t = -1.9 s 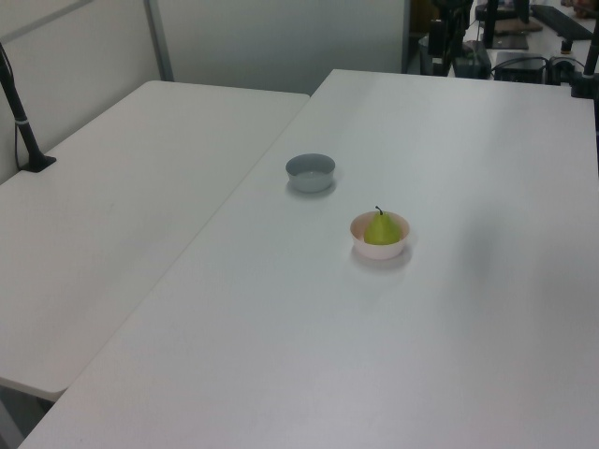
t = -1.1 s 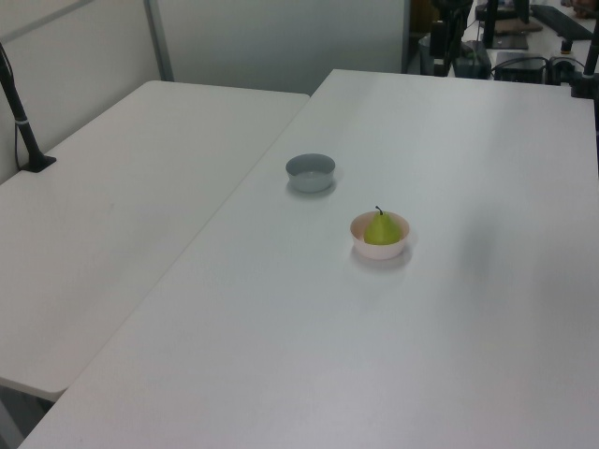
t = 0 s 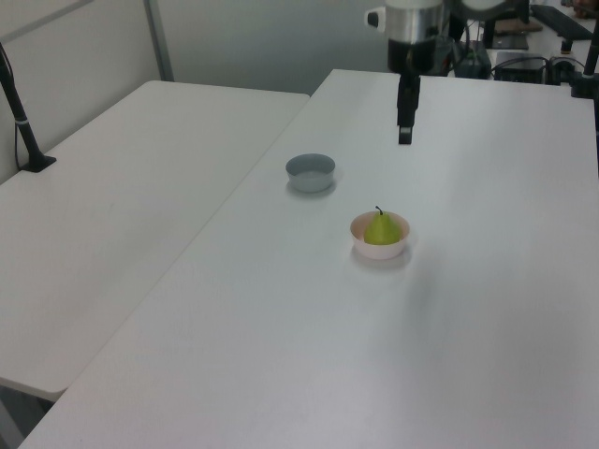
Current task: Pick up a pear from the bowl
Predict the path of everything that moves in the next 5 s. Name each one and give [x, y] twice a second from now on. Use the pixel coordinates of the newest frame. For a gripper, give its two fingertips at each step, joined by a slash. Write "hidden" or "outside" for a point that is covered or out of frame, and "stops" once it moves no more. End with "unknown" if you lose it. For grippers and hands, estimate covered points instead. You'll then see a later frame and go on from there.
green pear: [382, 232] [382, 232] [382, 232] [382, 232] [382, 232] [382, 232] [381, 231] [380, 229] [380, 220] [383, 185] [390, 157]
gripper: [409, 121]/[406, 143] [396, 164]/[393, 188] [388, 193]/[387, 218] [388, 205]/[387, 233] [386, 211]/[386, 239] [384, 215]/[384, 243] [381, 217]/[380, 244] [380, 219]/[380, 243] [379, 215]/[379, 239] [385, 174]/[384, 197] [392, 146]/[390, 169]

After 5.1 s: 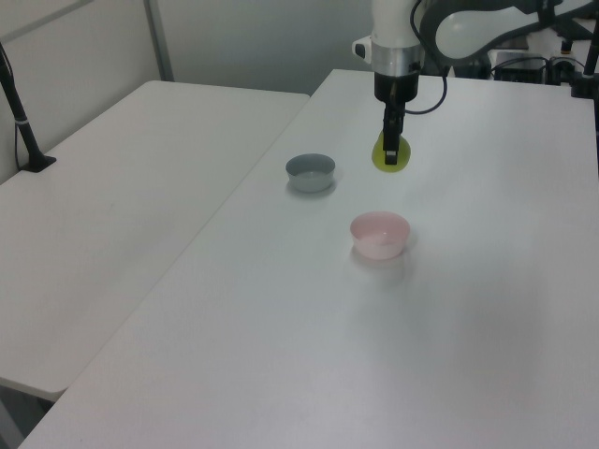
green pear: [391, 152] [405, 124] [399, 130] [397, 152] [393, 169] [391, 178] stops
gripper: [394, 142]/[391, 163] [410, 113]/[405, 132] [403, 118]/[398, 137] [401, 145]/[396, 163] [395, 162]/[390, 181] [395, 169]/[390, 188] [395, 170]/[391, 190] [395, 169]/[390, 190] [396, 144]/[390, 166] [423, 95]/[416, 116] [434, 80]/[421, 100]

